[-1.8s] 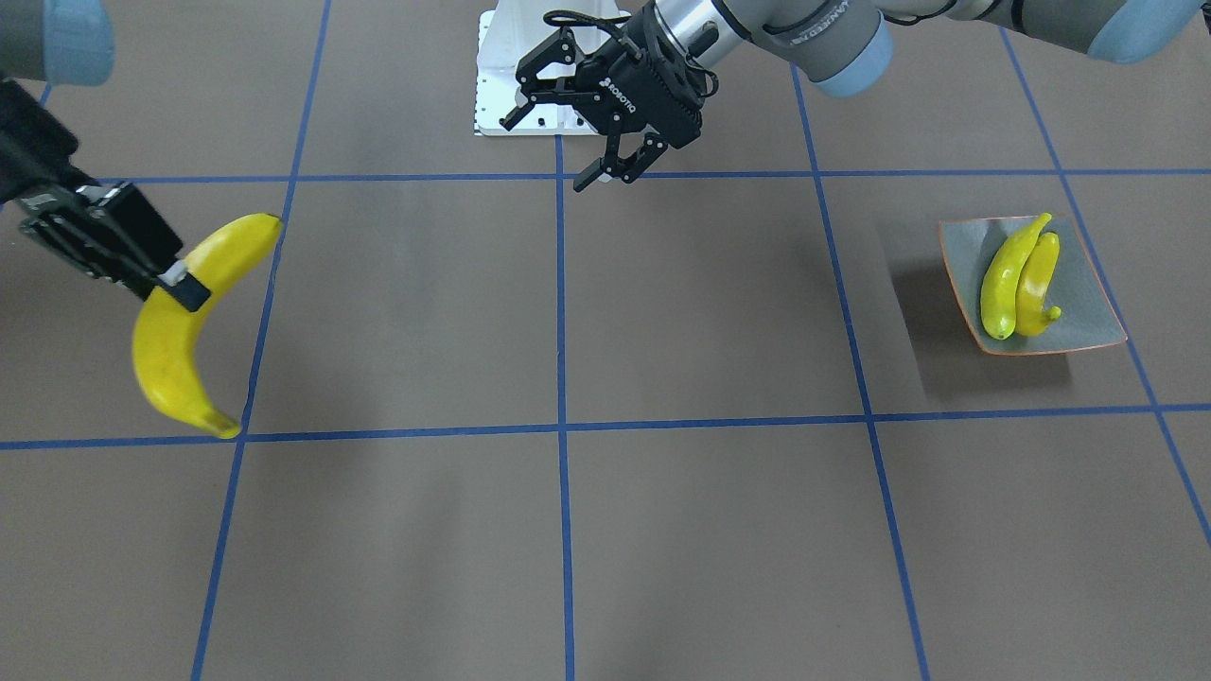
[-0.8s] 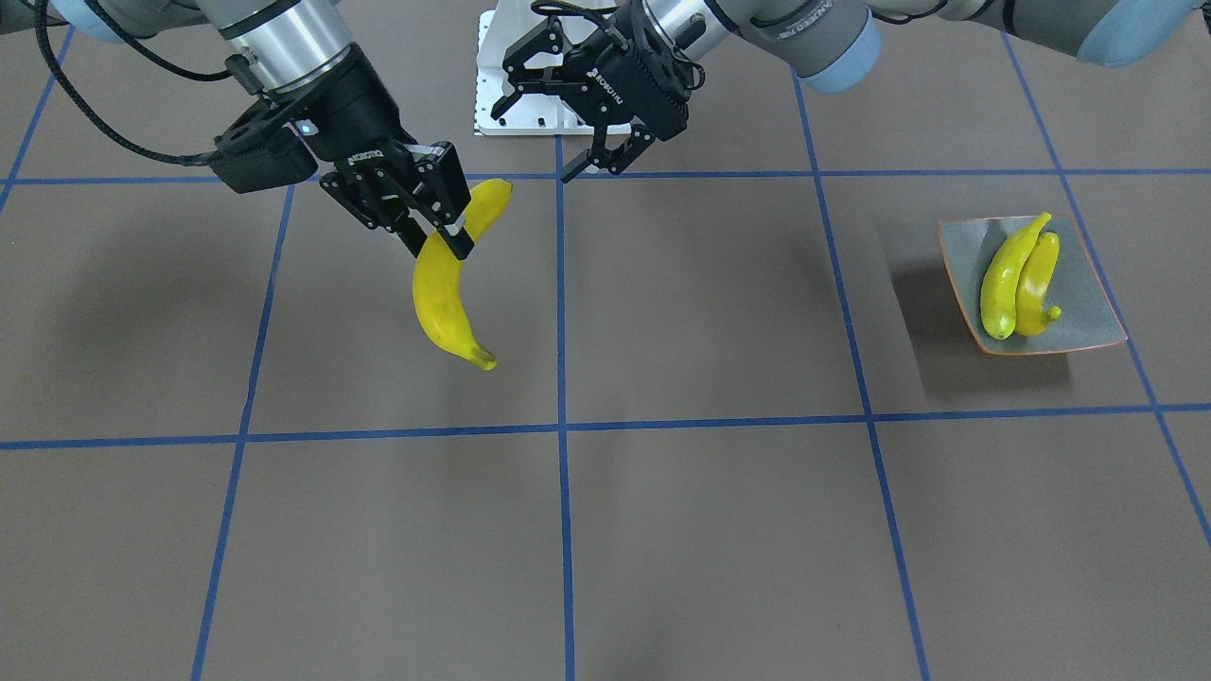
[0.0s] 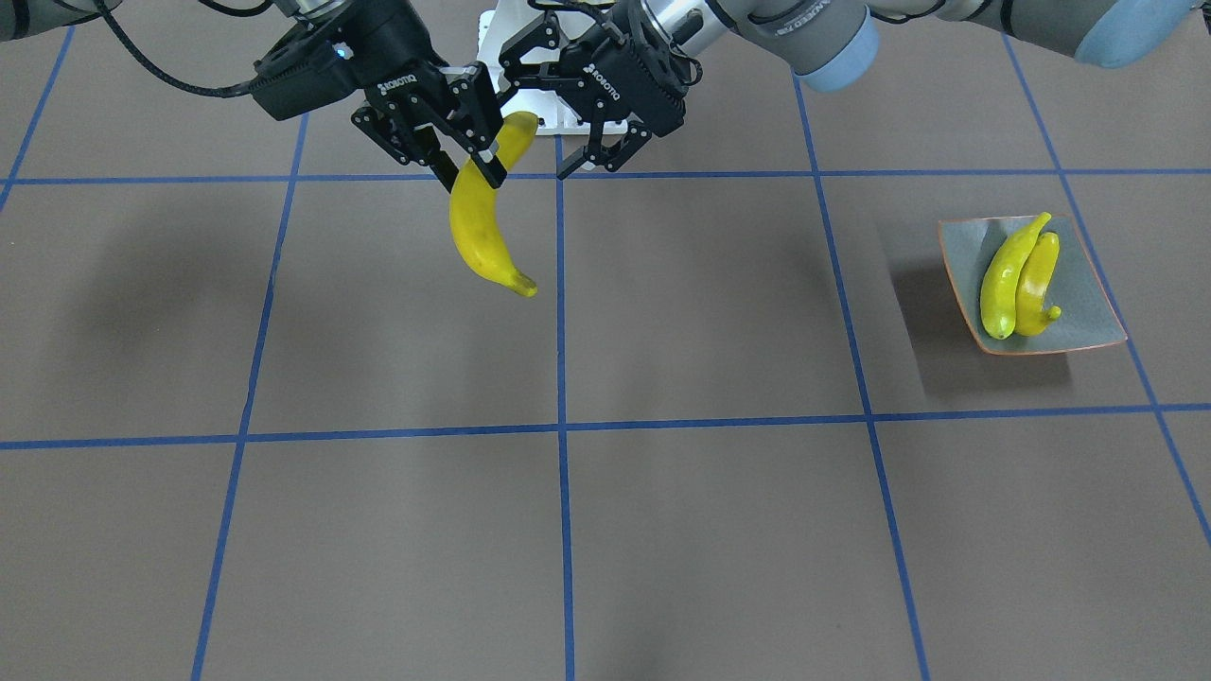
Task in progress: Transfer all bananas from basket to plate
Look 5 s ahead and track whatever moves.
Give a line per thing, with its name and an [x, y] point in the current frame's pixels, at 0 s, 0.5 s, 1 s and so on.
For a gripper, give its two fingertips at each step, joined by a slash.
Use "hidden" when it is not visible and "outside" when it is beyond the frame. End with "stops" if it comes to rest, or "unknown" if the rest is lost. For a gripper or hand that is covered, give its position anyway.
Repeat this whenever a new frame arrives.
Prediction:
large yellow banana: [484, 206] [495, 194] [502, 197] [509, 201] [627, 221] [744, 242] [858, 257] [947, 257] [978, 258] [1000, 260] [997, 262]
robot's left gripper: [557, 174]/[494, 114] [548, 168]/[490, 112] [532, 161]/[494, 124] [530, 159]/[502, 132] [577, 175]/[550, 151] [730, 210]/[705, 192] [882, 229]/[855, 212] [977, 225]/[950, 209] [1023, 224]/[996, 210] [1037, 232]/[1003, 213] [1036, 221]/[978, 183]
robot's right gripper: [505, 188]/[468, 196] [515, 175]/[479, 183] [522, 169]/[485, 178] [531, 158]/[478, 174] [496, 149]/[421, 174] [357, 229]/[278, 244] [180, 276]/[91, 288] outside outside outside outside

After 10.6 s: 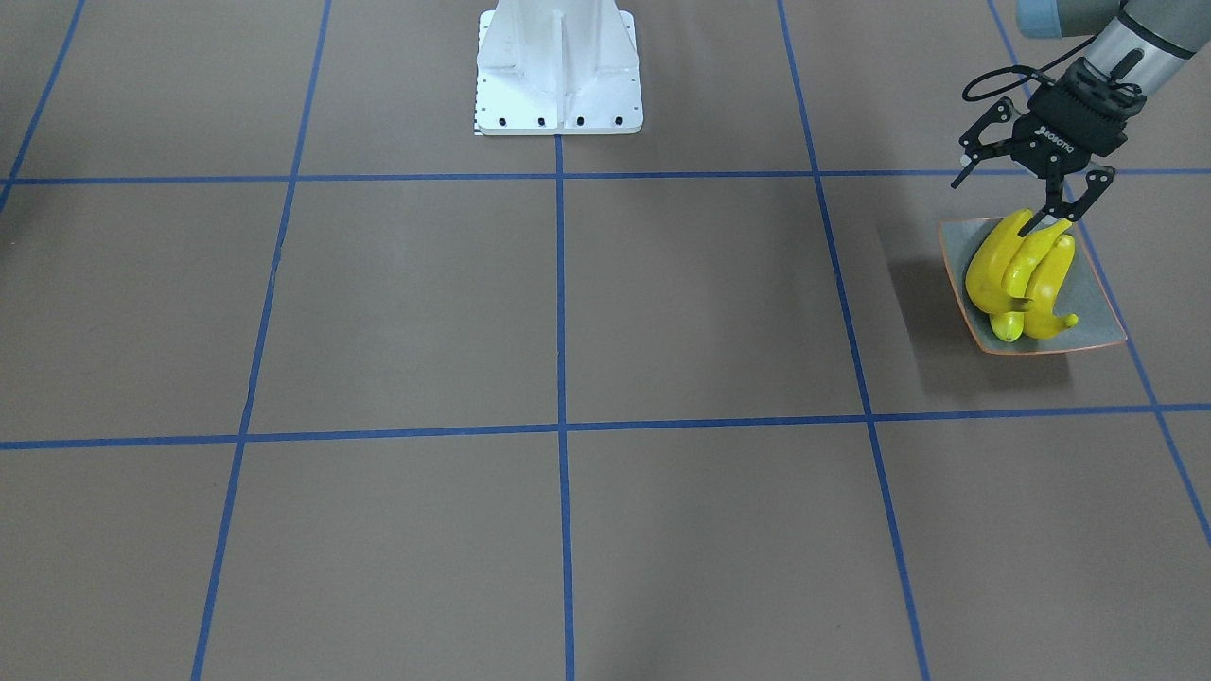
yellow banana with long stem: hidden hidden hidden [23, 344] [158, 302] [293, 261] [419, 214] [508, 162] [540, 139] [554, 129] [554, 129]
robot's left gripper: [1017, 233]/[956, 189] [1016, 234]/[955, 190] [1004, 238]/[942, 194] [910, 242]/[848, 196] [767, 221]/[702, 178] [671, 200]/[599, 163] [626, 176]/[552, 136] [609, 167]/[536, 129] [599, 166]/[528, 128] [565, 152]/[521, 125] [558, 149]/[526, 129]
robot's right gripper: outside outside outside outside [70, 393]/[60, 386] [258, 347]/[240, 341] [389, 266]/[367, 267] [499, 209]/[475, 216] [536, 170]/[512, 180] [548, 150]/[523, 163] [558, 123]/[517, 149]

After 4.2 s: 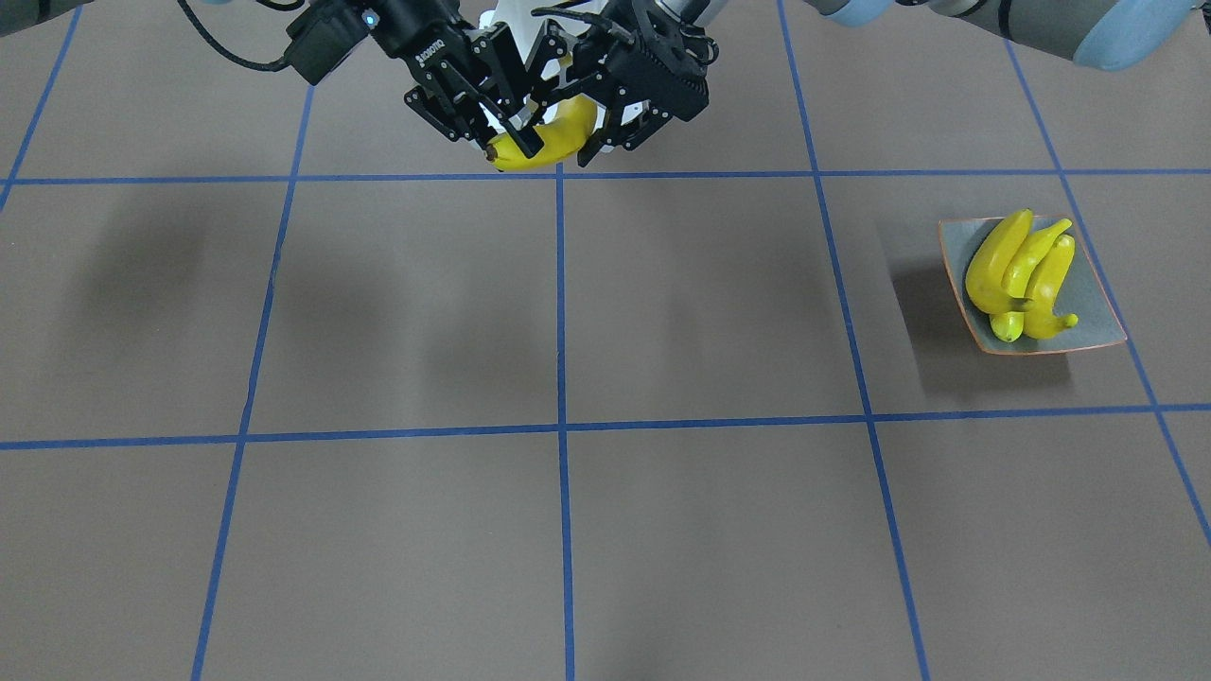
yellow banana with long stem: [554, 129] [554, 129] [563, 131] [655, 151] [747, 172] [837, 193] [898, 214] [959, 235] [982, 242] stops
robot's left gripper: [587, 162]/[524, 127] [557, 147]/[520, 124] [563, 153]/[532, 134] [602, 172]/[572, 156] [725, 203]/[696, 191] [858, 220]/[829, 208] [971, 237]/[941, 223] [995, 254]/[966, 242] [996, 256]/[967, 245] [1018, 250]/[967, 231] [1025, 239]/[961, 211]
robot's right gripper: [543, 158]/[518, 170] [553, 145]/[528, 159] [548, 101]/[492, 142] [438, 159]/[385, 189] [252, 288]/[190, 294] [30, 306]/outside outside outside outside stops

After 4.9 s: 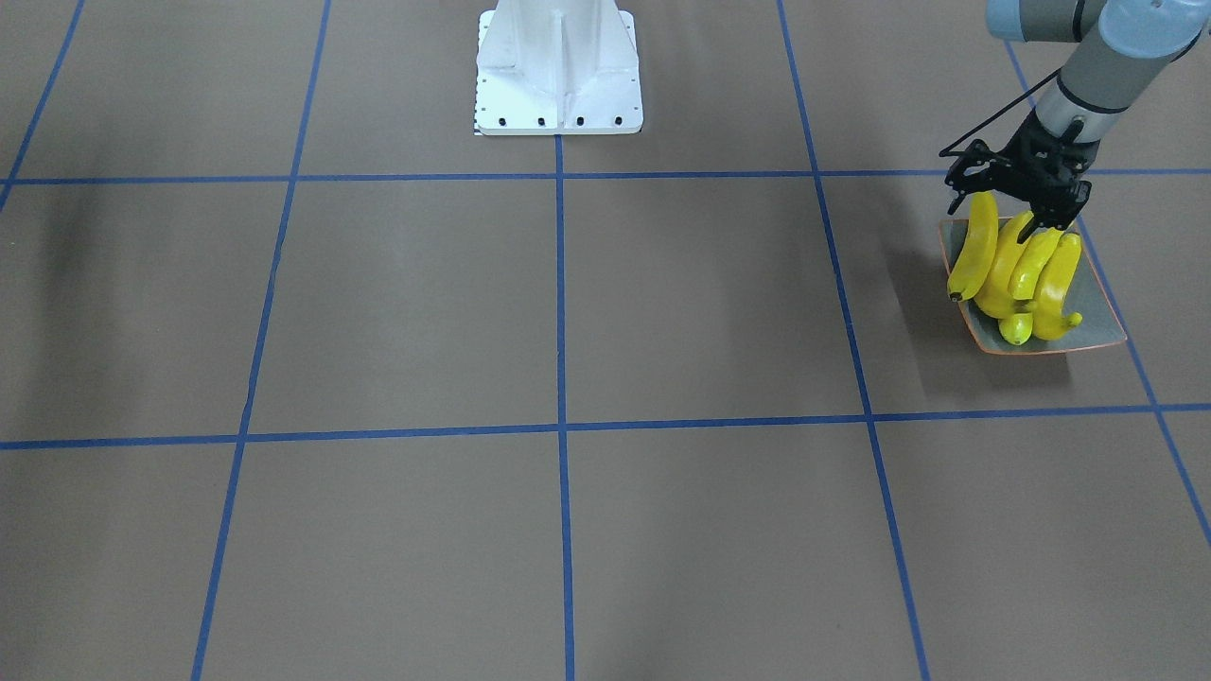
robot's left gripper: [1018, 240]/[955, 213] [1135, 238]/[1059, 214] outside/[1208, 172] outside outside outside outside outside outside stops

